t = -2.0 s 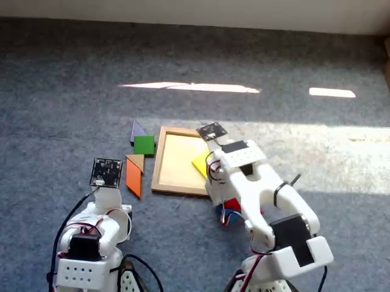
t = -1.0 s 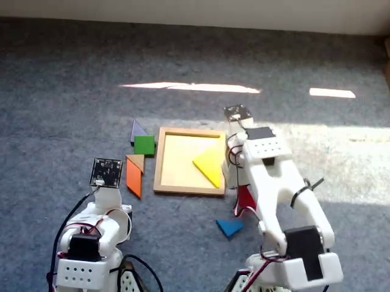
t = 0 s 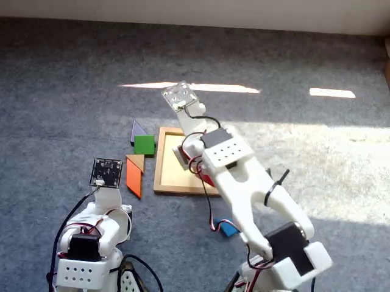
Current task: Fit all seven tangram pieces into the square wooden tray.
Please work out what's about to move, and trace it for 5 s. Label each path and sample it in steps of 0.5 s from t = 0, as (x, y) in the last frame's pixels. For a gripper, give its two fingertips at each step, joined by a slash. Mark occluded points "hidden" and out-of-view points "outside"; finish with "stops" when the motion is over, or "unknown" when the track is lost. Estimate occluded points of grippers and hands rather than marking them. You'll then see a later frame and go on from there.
large red triangle: (210, 170) hidden (191, 143) (188, 142) (188, 141) (188, 141) (188, 141) (190, 141) (197, 140) stops
right gripper: (196, 167)/(213, 159) (184, 152)/(200, 142) (180, 150)/(198, 139) (179, 148)/(199, 136) (183, 156)/(199, 144) (183, 141)/(199, 134) (189, 161)/(201, 155) (183, 169)/(194, 164) (193, 166)/(204, 161) (207, 173)/(220, 168) (220, 217)/(237, 205)

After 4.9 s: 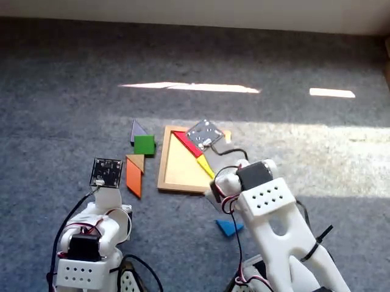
right gripper: (220, 210)/(236, 200) (222, 242)/(241, 227) (222, 243)/(241, 228) (223, 245)/(240, 229) (224, 241)/(239, 227) (224, 234)/(238, 222) (226, 234)/(239, 222) (226, 215)/(238, 205) (211, 192)/(223, 182) (191, 168)/(205, 162) (182, 161)/(195, 157)

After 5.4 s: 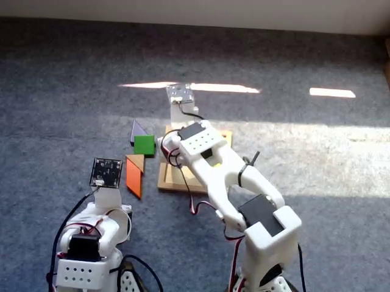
right gripper: (177, 163)/(191, 161) (178, 156)/(196, 154) (174, 154)/(194, 151) (177, 156)/(195, 153) (183, 153)/(199, 150) (184, 152)/(200, 149) (183, 155)/(198, 152) (179, 156)/(194, 153) (185, 152)/(198, 149) (185, 161)/(195, 159) (180, 153)/(190, 150)

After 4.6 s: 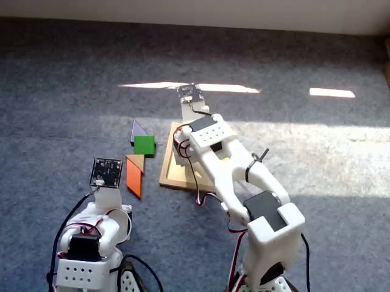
right gripper: (184, 164)/(194, 161) (179, 151)/(189, 148) (197, 164)/(208, 161) (216, 177)/(227, 173) (233, 188)/(244, 185) (241, 192)/(252, 190) (249, 197)/(259, 196) (251, 205)/(261, 205) (251, 212)/(261, 212) stops

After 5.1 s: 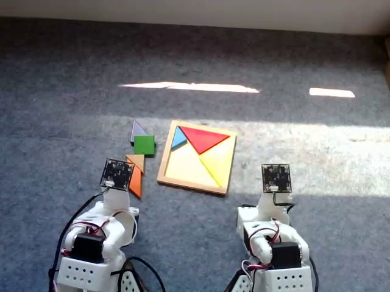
green square: (144, 145) (144, 145) (144, 145) (144, 145) (144, 145) (142, 145) (140, 145) hidden hidden (185, 165) (185, 165)
left gripper: (120, 223)/(129, 224) (89, 185)/(98, 188) (87, 174)/(107, 180) (98, 167)/(125, 173) (115, 158)/(142, 161) (122, 153)/(147, 155) (129, 148)/(152, 150) (138, 141)/(158, 147) (163, 153)/(180, 165) (177, 158)/(193, 168) (174, 158)/(188, 167)

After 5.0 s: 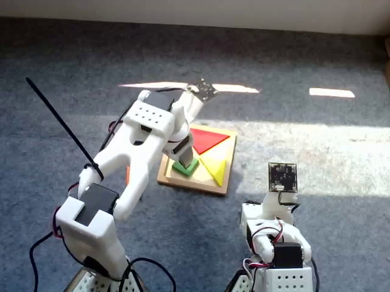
green square: (185, 165) (189, 160) (188, 158) (188, 157) (187, 155) (186, 154) stops
left gripper: (174, 158)/(188, 167) (172, 158)/(180, 164) (175, 155)/(182, 161) (177, 153)/(185, 158) (176, 149)/(184, 153) (162, 137)/(172, 140) (148, 124)/(160, 128) (123, 153)/(153, 160) (115, 165)/(150, 171) (118, 162)/(147, 166) (121, 160)/(147, 164)

